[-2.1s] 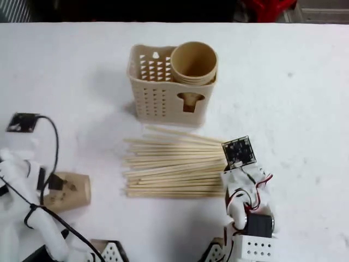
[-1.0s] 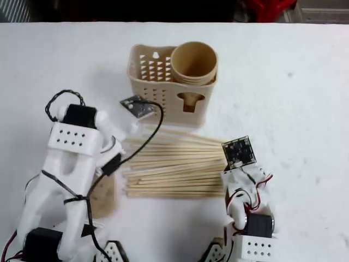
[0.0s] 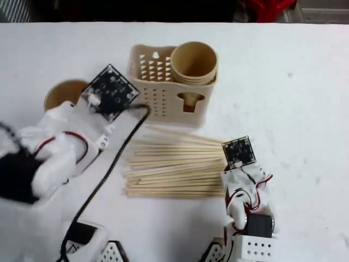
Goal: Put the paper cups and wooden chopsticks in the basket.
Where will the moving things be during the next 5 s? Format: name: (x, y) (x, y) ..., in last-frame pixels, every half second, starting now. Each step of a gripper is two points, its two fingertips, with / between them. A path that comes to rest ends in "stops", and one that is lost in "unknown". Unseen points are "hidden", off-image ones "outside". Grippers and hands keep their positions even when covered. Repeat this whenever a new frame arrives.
brown paper cup: (71, 109) (115, 82) (159, 55) (188, 46) (194, 60) stops
left gripper: (89, 116)/(83, 110) (132, 91)/(126, 85) (175, 65)/(169, 60) (204, 58)/(198, 52) (207, 68)/(199, 61) (203, 65)/(191, 54) (188, 59)/(176, 49) (57, 43)/(43, 43) (64, 123)/(55, 123) (68, 134)/(60, 134) (72, 146)/(65, 145)
right gripper: (230, 165)/(237, 164) (230, 165)/(237, 164) (230, 165)/(237, 164) (230, 165)/(237, 164) (230, 165)/(237, 164) (230, 165)/(237, 164) (230, 165)/(237, 164) (230, 165)/(237, 164) (232, 169)/(243, 163) (202, 169)/(209, 160) (172, 168)/(176, 157)

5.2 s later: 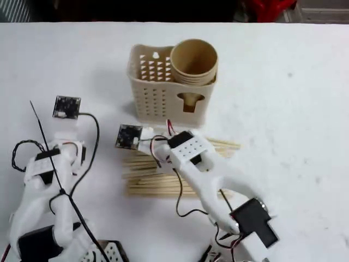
brown paper cup: (194, 62) (194, 62) (194, 62) (194, 62) (194, 62) (194, 62) (192, 76) (188, 111) (189, 92) (189, 61) (189, 55)
beige plastic basket: (171, 86) (171, 86) (171, 86) (171, 86) (171, 86) (171, 86) (170, 92) (166, 109) (166, 98) (167, 82) (167, 79)
stack of paper cups: (193, 71) (193, 71) (193, 71) (193, 71) (193, 71) (193, 71) (192, 82) (188, 109) (188, 94) (189, 69) (188, 64)
wooden chopstick: (176, 166) (174, 164) (174, 161) (177, 128) (146, 46) (144, 42) (147, 52) hidden hidden (165, 76) (165, 76)
right gripper: (160, 168)/(162, 156) (159, 165)/(159, 160) (158, 161)/(159, 157) (152, 114)/(156, 110) (136, 31)/(141, 28) (134, 21)/(139, 19) (143, 62)/(148, 60) (149, 116)/(153, 112) (164, 117)/(168, 112) (173, 88)/(179, 82) (190, 65)/(198, 59)

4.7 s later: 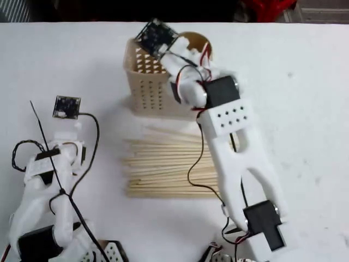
brown paper cup: (189, 55) (189, 55) (189, 57) (191, 60) (201, 65) (211, 64) (211, 62) stops
beige plastic basket: (167, 79) (167, 79) (167, 80) (170, 81) (179, 83) (188, 83) stops
stack of paper cups: (188, 64) (188, 64) (189, 66) (191, 68) (200, 73) (209, 73) (210, 71) stops
wooden chopstick: (165, 76) (165, 76) (166, 78) (168, 81) (177, 88) (184, 86) hidden hidden hidden (187, 77) (187, 77)
right gripper: (174, 77)/(181, 71) (201, 57)/(209, 51) (203, 60)/(213, 56) (208, 63)/(219, 60) (221, 64)/(232, 63) (224, 69)/(234, 68) (193, 82)/(203, 78) (163, 96)/(171, 88) (160, 149)/(165, 138) (162, 186)/(164, 173) (162, 183)/(163, 173)

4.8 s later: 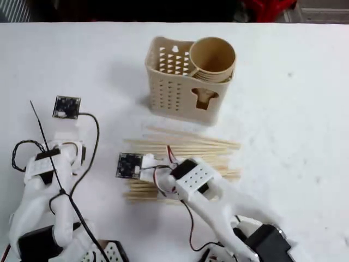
wooden chopstick: (185, 177) (184, 175) (184, 175) (184, 175) (184, 175) (184, 175) (184, 175) (184, 175) (181, 173) (179, 170) (177, 134)
wooden chopstick: (177, 172) (177, 172) (177, 172) (177, 172) (177, 172) (177, 172) (177, 172) (177, 172) (177, 172) (176, 169) (174, 138)
right gripper: (161, 186)/(163, 173) (162, 178)/(163, 172) (163, 179)/(164, 171) (163, 180)/(164, 170) (163, 181)/(164, 170) (162, 178)/(163, 170) (158, 171)/(160, 163) (156, 183)/(157, 169) (156, 176)/(156, 170) (154, 171)/(155, 166) (154, 126)/(156, 121)

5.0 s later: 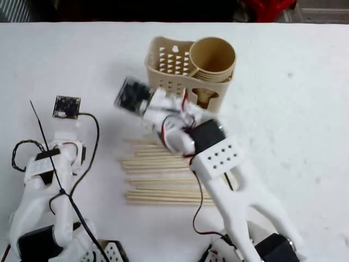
wooden chopstick: (177, 134) (169, 94) (162, 54) (157, 34) (162, 57) stops
wooden chopstick: (174, 138) (170, 140) (165, 143) (162, 145) (162, 145) (162, 145) (162, 145) (161, 140) (153, 119) (146, 98) (144, 63)
right gripper: (154, 126)/(156, 121) (150, 80)/(154, 76) (146, 34)/(151, 31) (143, 8)/(152, 5) (151, 74)/(161, 67) (145, 133)/(153, 122) (147, 141)/(154, 132) (149, 134)/(152, 131) (146, 116)/(150, 113) (143, 98)/(147, 95) (141, 62)/(146, 58)

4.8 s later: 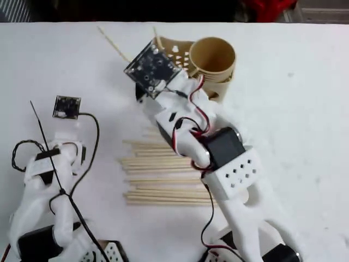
wooden chopstick: (140, 72) (151, 50) (159, 33) (159, 35) (154, 39) (121, 46) (94, 60) (85, 75) stops
right gripper: (140, 76)/(144, 72) (144, 41)/(149, 37) (146, 12)/(153, 9) (145, 11)/(155, 7) (143, 21)/(157, 17) (156, 74)/(169, 68) (171, 129)/(179, 120) (175, 174)/(179, 163) (170, 204)/(171, 191) (173, 205)/(174, 194) (173, 197)/(174, 191)

